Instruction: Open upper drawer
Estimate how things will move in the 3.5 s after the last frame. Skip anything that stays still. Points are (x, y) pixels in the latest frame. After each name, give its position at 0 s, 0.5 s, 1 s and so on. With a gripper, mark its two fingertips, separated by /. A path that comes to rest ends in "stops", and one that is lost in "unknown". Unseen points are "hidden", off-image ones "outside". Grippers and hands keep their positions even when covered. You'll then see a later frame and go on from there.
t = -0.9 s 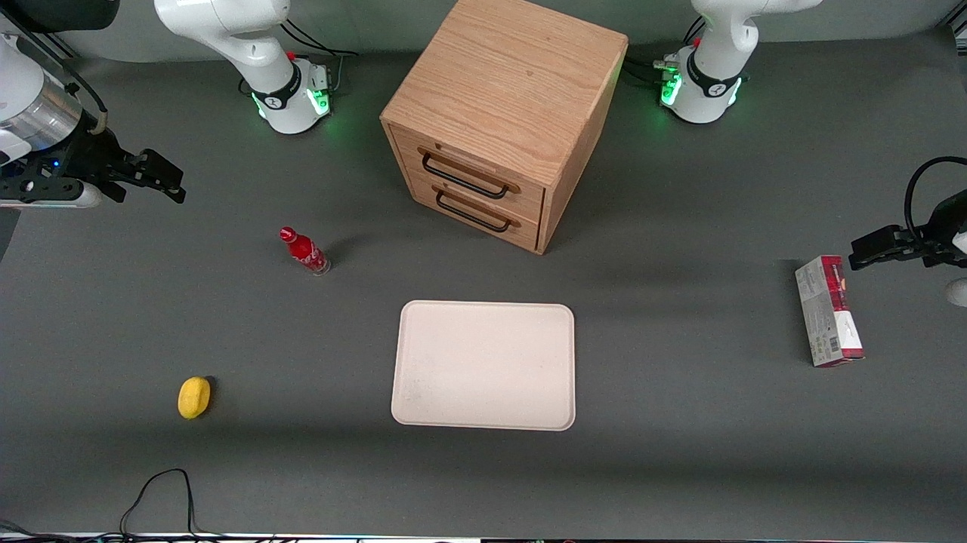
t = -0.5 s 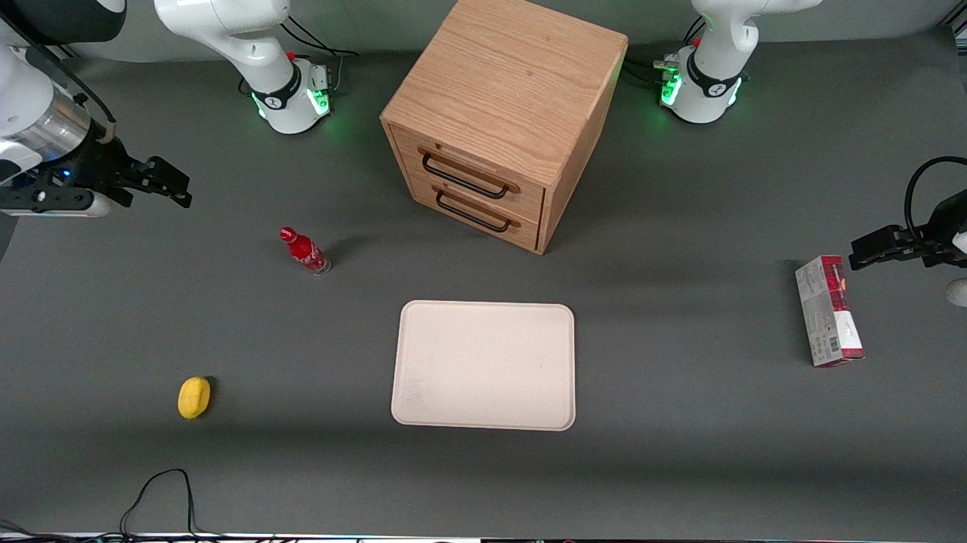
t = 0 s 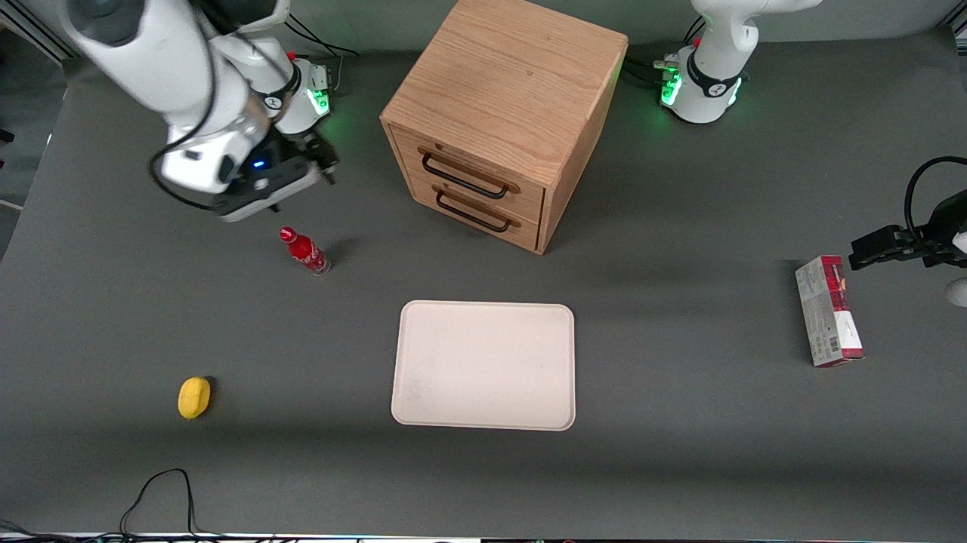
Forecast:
wooden upper drawer with black handle: (499, 118) (499, 118) (499, 118) (499, 118) (495, 125) (477, 158) (448, 207) (437, 229)
gripper: (277, 206)/(328, 181) (393, 192)/(430, 153) (442, 208)/(466, 164) (451, 220)/(471, 177) (452, 230)/(469, 188) (420, 273)/(437, 229) (381, 327)/(401, 281) (360, 350)/(386, 304)

